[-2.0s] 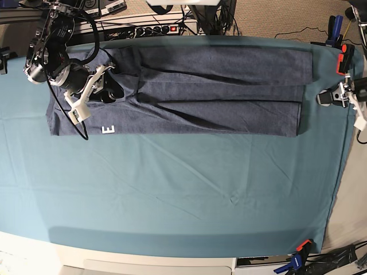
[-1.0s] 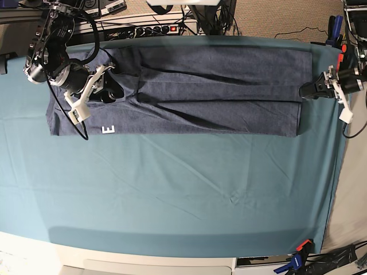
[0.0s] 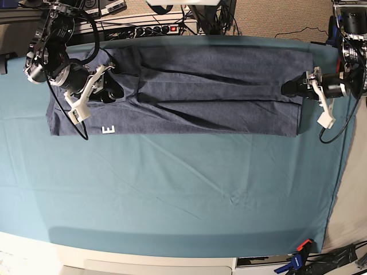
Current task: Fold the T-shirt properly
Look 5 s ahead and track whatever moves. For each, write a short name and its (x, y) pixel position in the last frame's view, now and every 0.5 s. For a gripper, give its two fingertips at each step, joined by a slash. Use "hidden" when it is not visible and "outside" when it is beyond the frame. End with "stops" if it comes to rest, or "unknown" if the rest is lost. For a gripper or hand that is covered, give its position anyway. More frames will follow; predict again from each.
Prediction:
dark blue T-shirt: (179, 91) (179, 91) (179, 91) (179, 91) (179, 91) (179, 91) (179, 92) (176, 92) (167, 92) (163, 92) (159, 92)
robot's left gripper: (291, 91)/(284, 90) (290, 91)/(283, 90) (280, 93)/(274, 92) (277, 99)/(271, 98) (277, 98)/(276, 98) (278, 99)/(277, 99) (280, 105)/(280, 105) (267, 100)/(266, 100) (248, 97)/(248, 97) (240, 108)/(239, 108) (231, 100)/(230, 99)
robot's right gripper: (121, 89)/(114, 93) (121, 89)/(114, 93) (121, 89)/(114, 93) (121, 89)/(114, 93) (121, 89)/(114, 93) (121, 89)/(114, 93) (124, 89)/(117, 93) (133, 90)/(126, 94) stops

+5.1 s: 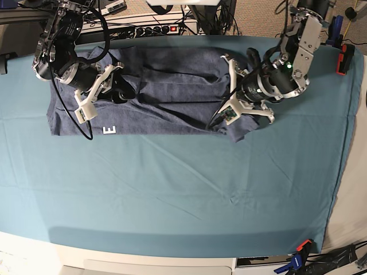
dark blue T-shirt: (158, 92) (153, 91) (148, 91) (142, 91) (134, 91) (130, 91) stops
robot's left gripper: (226, 100)/(226, 99) (206, 93)/(205, 93) (191, 97)/(190, 96) (174, 93)/(174, 92) (154, 93)/(153, 93) (147, 95)/(146, 94) (147, 95)/(146, 94) (138, 97)/(137, 97) (138, 100)/(135, 93) (140, 103)/(133, 91) (167, 140)/(162, 135)
robot's right gripper: (133, 90)/(126, 94) (125, 107)/(118, 111) (72, 112)/(64, 113) (61, 109)/(53, 110) stops

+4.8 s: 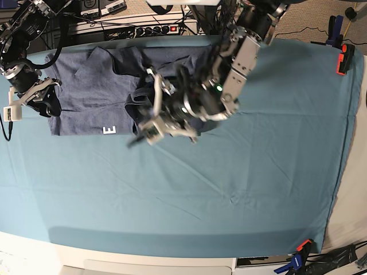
robot's left gripper: (147, 117)/(140, 105) (203, 145)/(202, 144) (207, 122)/(206, 121) (192, 123)/(191, 123) (178, 112)/(178, 112) (159, 98)/(158, 98) (122, 70)/(122, 69) (112, 83)/(111, 82) (154, 144)/(153, 144) (194, 119)/(193, 119) (179, 96)/(178, 95)

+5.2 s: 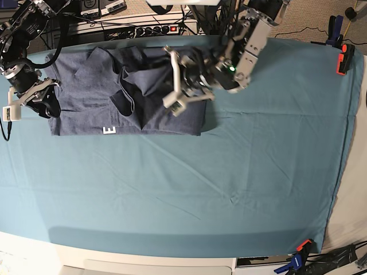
robot's left gripper: (168, 82)/(167, 82) (141, 52)/(141, 51) (139, 77)/(138, 76) (147, 101)/(147, 100) (126, 108)/(126, 107) (136, 115)/(135, 114) (148, 143)/(147, 142) (167, 167)/(166, 167) (192, 171)/(183, 163) (198, 172)/(189, 164) (198, 172)/(189, 164)
robot's right gripper: (61, 109)/(53, 110) (61, 109)/(53, 110) (61, 109)/(53, 110) (60, 109)/(53, 110) (60, 109)/(53, 110) (60, 110)/(53, 111) (60, 110)/(53, 111) (46, 103)/(35, 103) (50, 97)/(38, 93) (63, 99)/(56, 94) (69, 98)/(62, 94)

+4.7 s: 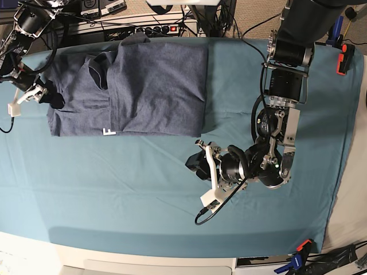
dark blue T-shirt: (128, 89) (128, 89) (130, 89) (135, 89) (141, 89) (149, 89) (158, 89) stops
robot's left gripper: (198, 172)/(189, 164) (198, 172)/(189, 164) (201, 174)/(191, 166) (232, 178)/(223, 171) (258, 186)/(249, 180) (260, 186)/(251, 180) (260, 186)/(251, 180) (260, 186)/(250, 180) (260, 187)/(250, 180) (259, 187)/(250, 181) (258, 170)/(249, 164)
robot's right gripper: (66, 98)/(59, 94) (69, 96)/(64, 93) (70, 99)/(70, 99) (69, 118)/(68, 118) (102, 100)/(101, 101) (148, 86)/(147, 87) (180, 90)/(179, 91) (189, 90)/(187, 91) (215, 80)/(206, 91) (205, 90)/(197, 99) (145, 103)/(145, 103)

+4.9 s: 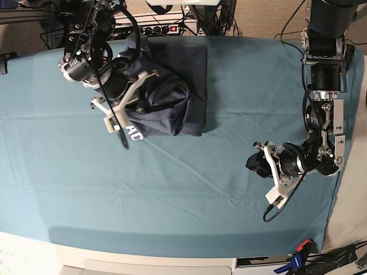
robot's left gripper: (258, 173)/(249, 167) (258, 170)/(248, 165) (258, 170)/(248, 165) (258, 170)/(248, 165) (258, 170)/(248, 165) (258, 170)/(249, 165) (256, 171)/(247, 165) (256, 171)/(247, 165) (256, 171)/(247, 165) (245, 166)/(244, 165) (246, 113)/(246, 113)
robot's right gripper: (154, 104)/(154, 104) (131, 102)/(131, 102) (162, 85)/(161, 85) (199, 60)/(199, 60) (213, 50)/(213, 50) (151, 115)/(151, 116) (150, 120)/(149, 120) (182, 120)/(182, 121) (194, 135)/(194, 135) (140, 163)/(140, 163) (109, 159)/(109, 159)

